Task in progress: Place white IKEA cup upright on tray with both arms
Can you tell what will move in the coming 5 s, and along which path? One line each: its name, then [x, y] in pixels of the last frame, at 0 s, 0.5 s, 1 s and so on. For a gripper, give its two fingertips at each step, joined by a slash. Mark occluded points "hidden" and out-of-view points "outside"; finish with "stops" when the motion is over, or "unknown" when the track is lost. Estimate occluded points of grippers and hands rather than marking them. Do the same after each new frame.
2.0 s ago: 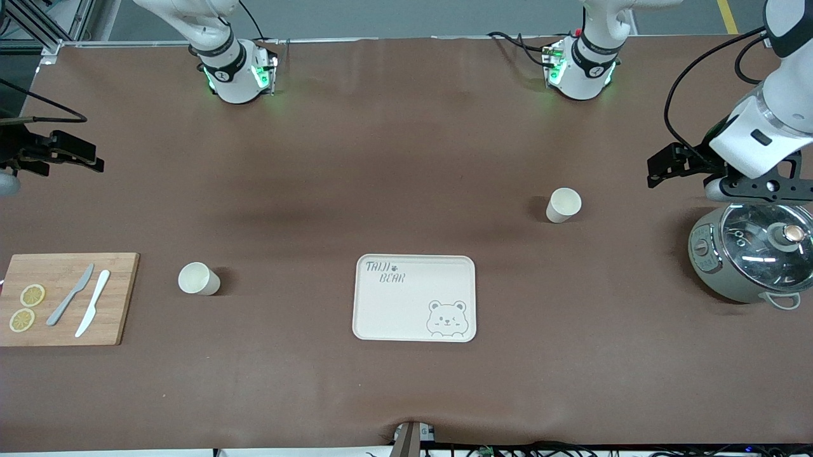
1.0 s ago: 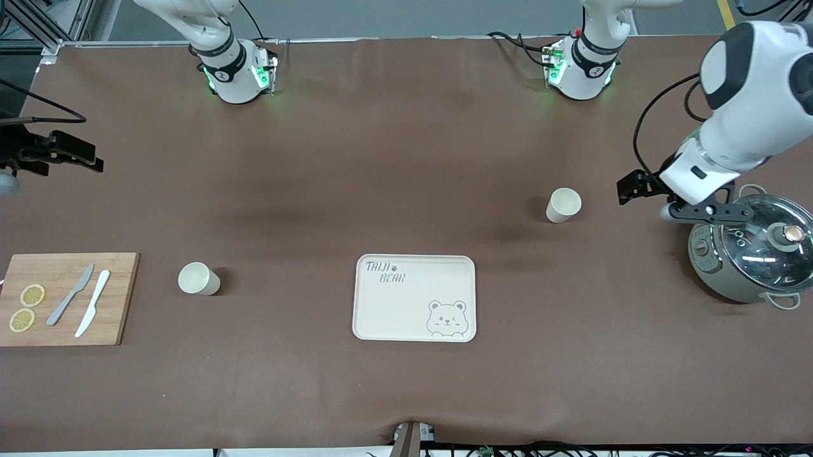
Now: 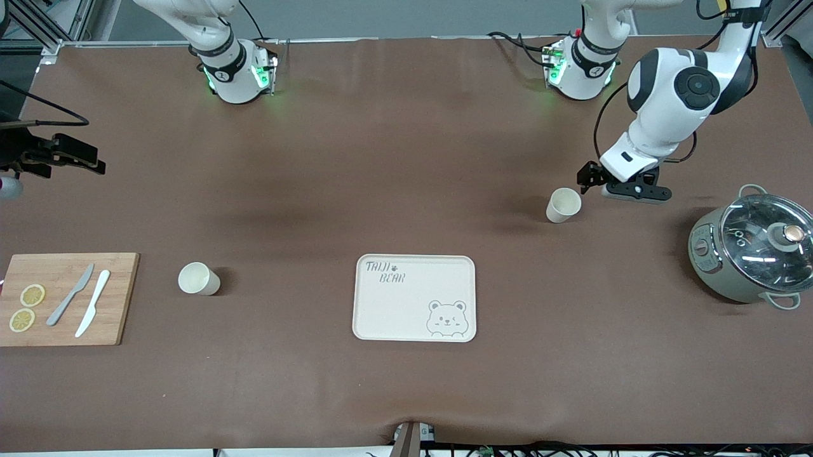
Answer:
white cup: [564, 204] [564, 204] [564, 204] [564, 204] [564, 204] [565, 205] [549, 212] [525, 222] [497, 234] [470, 252] [461, 264]
robot's left gripper: [584, 192]/[621, 197] [575, 199]/[610, 204] [565, 204]/[598, 210] [562, 206]/[595, 211] [562, 205]/[593, 210] [571, 209]/[579, 210] [575, 219]/[576, 219] [544, 227]/[545, 227] [507, 234]/[509, 234] [476, 256]/[478, 256] [471, 266]/[472, 266]
robot's right gripper: [54, 173]/[103, 170] [61, 202]/[109, 199] [104, 248]/[146, 246] [137, 260]/[174, 258] [142, 270]/[178, 267] [147, 279]/[182, 275] [158, 284]/[192, 279] [160, 285]/[193, 280] [161, 285]/[195, 279] stops

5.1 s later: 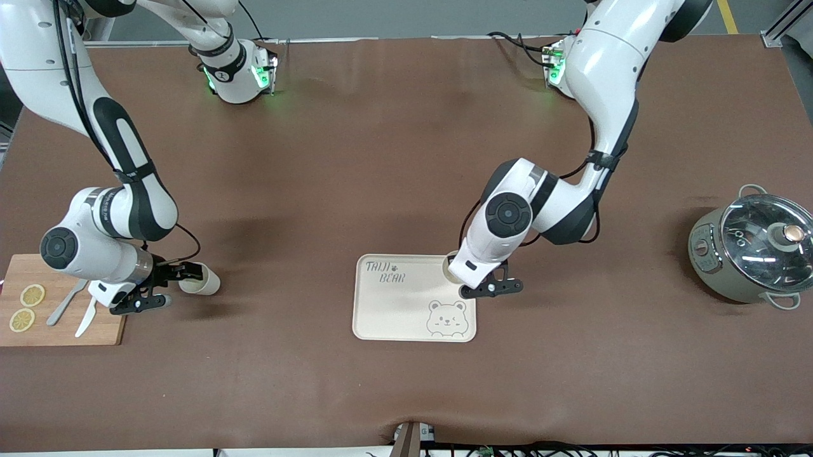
white cup: [459, 268] [451, 276] [445, 282] stops
white cup: [198, 278] [198, 278] [198, 278] [198, 278] [195, 277] [192, 276] [204, 275] [264, 268] [325, 267] [363, 276] [384, 280]
robot's left gripper: [469, 268]/[471, 268] [461, 276]/[462, 276] [455, 285]/[456, 284] [456, 289]/[457, 289] [457, 290]/[458, 290] [448, 291]/[469, 288] [452, 283]/[489, 275] [495, 275]/[539, 267] [617, 267]/[667, 263] [664, 263]/[717, 259] [678, 221]/[734, 220]
robot's right gripper: [167, 283]/[199, 277] [168, 283]/[200, 277] [170, 283]/[202, 276] [180, 282]/[198, 279] [188, 281]/[191, 281] [185, 280]/[187, 280] [190, 279]/[191, 278] [256, 270]/[258, 270] [320, 266]/[322, 267] [356, 275]/[357, 276] [376, 281]/[377, 282]

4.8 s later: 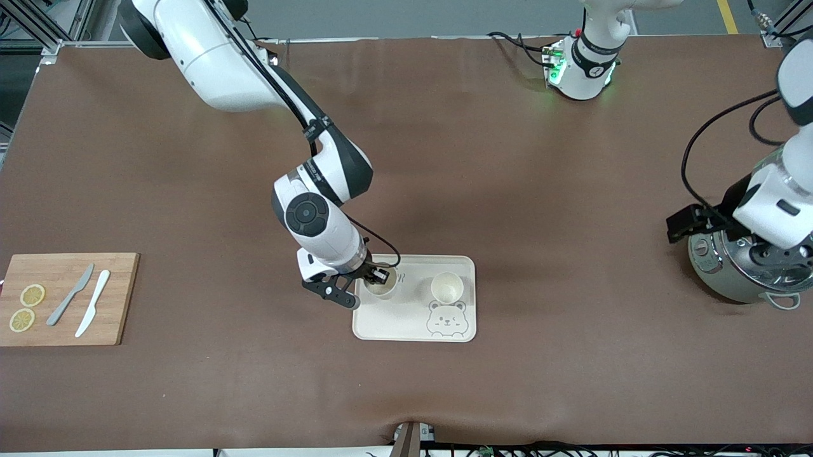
robot's left gripper: [672, 239]/[726, 237] [683, 190]/[741, 190] [677, 155]/[734, 163] [669, 152]/[724, 161] [676, 148]/[732, 157] [685, 154]/[741, 162] [692, 157]/[748, 164] stops
robot's right gripper: [372, 279]/[373, 280] [380, 281]/[381, 281] [382, 281]/[384, 281] [382, 282]/[383, 283] [375, 281]/[387, 286] [365, 278]/[396, 290] [351, 258]/[385, 272] [280, 219]/[322, 232] [158, 177]/[207, 186] [54, 164]/[103, 171] [52, 177]/[99, 178]

